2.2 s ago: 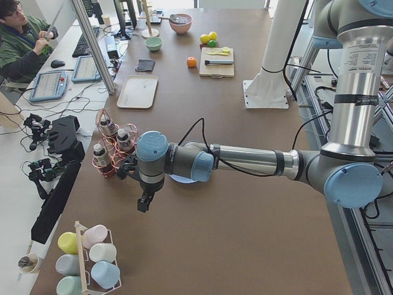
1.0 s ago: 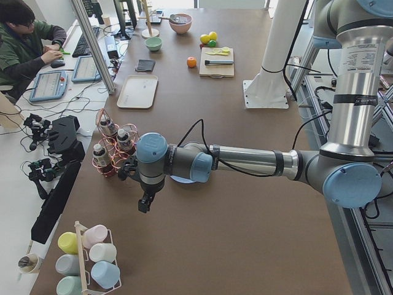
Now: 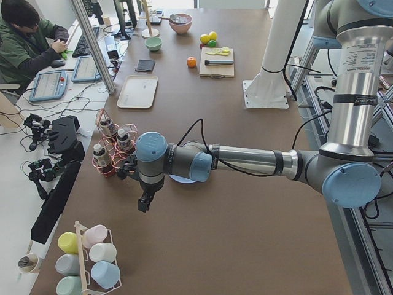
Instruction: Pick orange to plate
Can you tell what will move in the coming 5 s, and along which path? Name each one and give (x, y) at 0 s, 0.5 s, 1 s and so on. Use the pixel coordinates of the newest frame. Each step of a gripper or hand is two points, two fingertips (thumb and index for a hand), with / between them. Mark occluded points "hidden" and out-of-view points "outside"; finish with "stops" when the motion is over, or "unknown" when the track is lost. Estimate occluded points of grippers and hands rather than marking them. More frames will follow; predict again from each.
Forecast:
robot's left gripper: (147, 208)/(158, 188) (146, 207)/(158, 187) (146, 207)/(157, 187) (146, 207)/(158, 187) (146, 207)/(158, 187) (146, 205)/(157, 185) (140, 187)/(153, 169) (141, 176)/(153, 159) (152, 179)/(161, 162) (167, 181)/(174, 164) (175, 186)/(182, 169)
robot's right gripper: (194, 3)/outside (193, 3)/outside (193, 3)/outside (193, 3)/outside (193, 3)/outside (193, 3)/outside (193, 3)/outside (189, 8)/(189, 4) (186, 17)/(186, 13) (184, 22)/(185, 18) (182, 25)/(183, 22)

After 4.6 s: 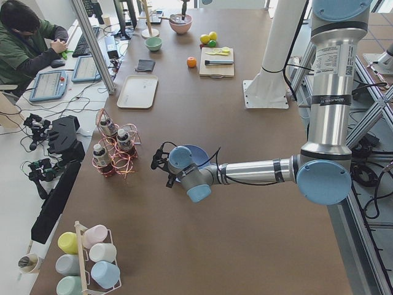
blue plate: (187, 163) (187, 163) (188, 153) (188, 137) (188, 120) (191, 106) (194, 95) (198, 84) (200, 88) (201, 92) (201, 92)
robot's left gripper: (170, 182)/(176, 165) (177, 186)/(183, 170) (182, 184)/(185, 175) (189, 174)/(189, 173) (186, 144)/(186, 144) (182, 122)/(182, 121) (188, 100)/(188, 100) (198, 98)/(198, 97) (201, 101)/(201, 100) (200, 104)/(201, 96) (195, 104)/(195, 91)
robot's right gripper: (184, 23)/(184, 19) (182, 26)/(183, 22) (181, 27)/(182, 23) (181, 27)/(182, 23) (180, 29)/(182, 25) (179, 38)/(181, 34) (179, 44)/(182, 39) (183, 51)/(184, 45) (185, 55)/(187, 49) (186, 56)/(187, 50) (188, 61)/(189, 54)

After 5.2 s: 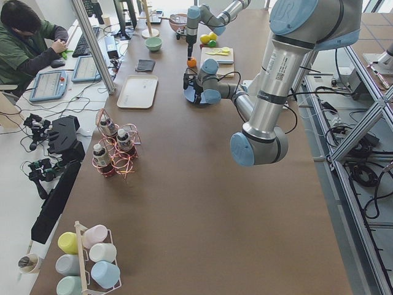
orange: (192, 62) (192, 62) (192, 62) hidden hidden hidden (203, 83) (203, 86) (202, 89) stops
hand on the left: (63, 42)/(67, 45) (63, 42)/(67, 45) (63, 42)/(67, 46) (64, 43)/(69, 47) (65, 44)/(71, 48) (63, 46)/(69, 50) (59, 49)/(65, 52) (52, 50)/(57, 54) (46, 52)/(49, 56) (41, 56)/(45, 60) (40, 60)/(43, 63)
hand on the right: (60, 41)/(64, 43) (60, 41)/(64, 43) (60, 41)/(63, 43) (50, 44)/(52, 48) (41, 47)/(41, 53) outside outside outside outside outside outside
robot's left gripper: (194, 104)/(195, 91) (194, 104)/(194, 91) (194, 103)/(195, 90) (189, 104)/(191, 91) (175, 112)/(179, 99) (166, 118)/(171, 106) (166, 126)/(170, 113) (165, 132)/(169, 119) (164, 135)/(169, 121) (165, 142)/(171, 128) (160, 171)/(170, 157)
robot's right gripper: (189, 62)/(190, 56) (190, 67)/(191, 60) (191, 67)/(191, 62) (189, 65)/(190, 59) (193, 71)/(194, 65) (201, 82)/(202, 76) (201, 88)/(202, 81) (200, 93)/(201, 86) (200, 95)/(201, 87) (197, 85)/(199, 77) (189, 59)/(191, 52)

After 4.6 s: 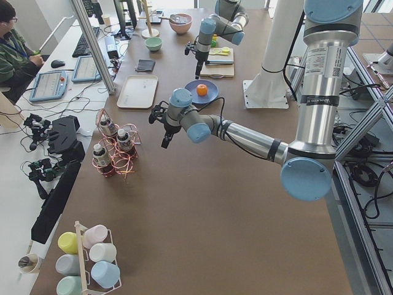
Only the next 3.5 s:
hand on the left: (41, 57)/(44, 61) (40, 61)/(43, 64) (39, 66)/(43, 67) (35, 71)/(38, 74) stops
robot's left gripper: (165, 148)/(171, 134) (158, 178)/(169, 163) (153, 202)/(166, 185) (165, 211)/(176, 191) (169, 216)/(180, 196) stops
robot's right gripper: (196, 80)/(198, 72) (187, 52)/(189, 46) (186, 27)/(186, 21) (188, 6)/(187, 1) outside stops

